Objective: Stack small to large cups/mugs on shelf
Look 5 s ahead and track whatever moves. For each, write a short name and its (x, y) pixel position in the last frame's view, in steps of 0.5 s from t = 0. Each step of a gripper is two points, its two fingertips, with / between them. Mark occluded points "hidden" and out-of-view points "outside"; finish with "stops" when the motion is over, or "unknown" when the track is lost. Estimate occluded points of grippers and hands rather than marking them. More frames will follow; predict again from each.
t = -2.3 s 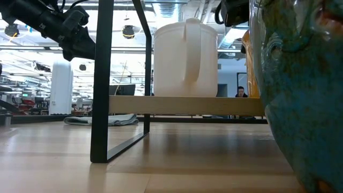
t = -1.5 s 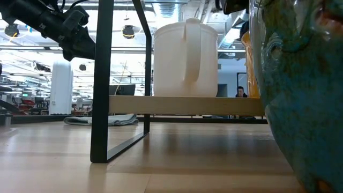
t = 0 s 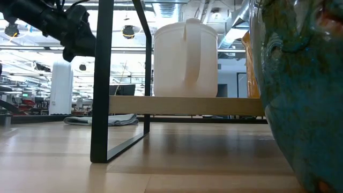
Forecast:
robot's left gripper: (105, 56)/(106, 51) (108, 49)/(110, 45) (109, 48)/(109, 43) (109, 47)/(109, 43) (108, 45)/(108, 40) (107, 48)/(107, 43) (103, 54)/(103, 49) (104, 54)/(103, 50) (102, 56)/(101, 52) (101, 59)/(100, 55) (100, 60)/(99, 56)

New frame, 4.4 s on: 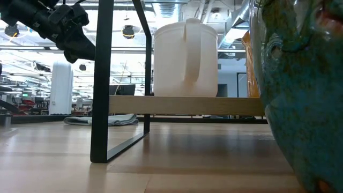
teal glazed ceramic mug: (312, 86) (312, 86) (312, 86) (312, 86) (312, 86) (312, 86) (312, 86) (312, 86) (311, 85) (313, 78) (314, 57)
robot's left gripper: (101, 59)/(100, 55) (100, 60)/(99, 56) (96, 64)/(96, 60) stops
robot's right gripper: outside outside outside (310, 4)/(224, 40) (268, 13)/(207, 49) (270, 8)/(207, 45) (275, 3)/(209, 44) (284, 0)/(216, 40) (259, 19)/(242, 28) (258, 23)/(250, 28) outside/(257, 0)

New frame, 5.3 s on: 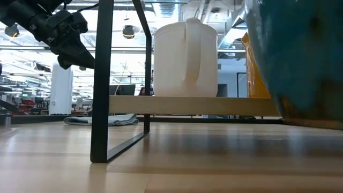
teal glazed ceramic mug: (308, 36) (303, 5) hidden hidden hidden (259, 1) (298, 15) (316, 21) hidden hidden hidden
robot's left gripper: (95, 67)/(94, 62) (93, 69)/(93, 64) (88, 74)/(88, 70) (87, 75)/(87, 71) (87, 75)/(87, 71) (88, 75)/(88, 72) (97, 66)/(97, 62) (98, 64)/(98, 60) (100, 62)/(100, 58) stops
robot's right gripper: outside outside outside outside outside outside (302, 15)/(302, 16) (340, 34)/(339, 35) outside outside outside

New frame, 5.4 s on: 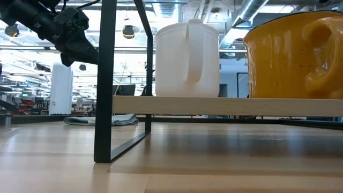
robot's right gripper: outside outside outside outside outside outside outside/(342, 54) outside/(342, 52) outside outside outside

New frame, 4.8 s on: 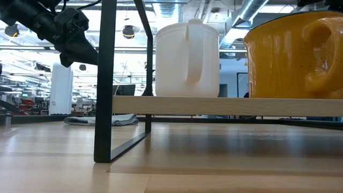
robot's left gripper: (99, 63)/(100, 58) (99, 63)/(100, 58) (99, 63)/(100, 58) (99, 63)/(100, 58) (99, 63)/(100, 58) (99, 63)/(100, 58) (99, 63)/(100, 58) (99, 63)/(100, 58) (99, 63)/(100, 58) (99, 63)/(100, 58) (114, 34)/(114, 29)
robot's right gripper: outside outside outside/(341, 55) outside/(339, 55) outside/(335, 56) outside/(336, 56) outside/(330, 57) outside/(341, 53) outside/(341, 54) (323, 5)/(307, 24) outside

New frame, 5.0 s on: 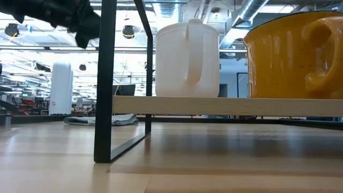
robot's left gripper: (114, 34)/(114, 29) (116, 20)/(114, 14) (108, 33)/(110, 29) (96, 42)/(98, 38) (90, 43)/(92, 39) (90, 45)/(92, 41) (91, 46)/(92, 42) (91, 52)/(93, 48) (93, 60)/(94, 57) stops
robot's right gripper: outside outside (288, 8)/(288, 16) (288, 16)/(291, 22) (278, 29)/(282, 36) (268, 47)/(275, 53) (262, 55)/(267, 62) (262, 59)/(268, 67) (263, 64)/(269, 72) stops

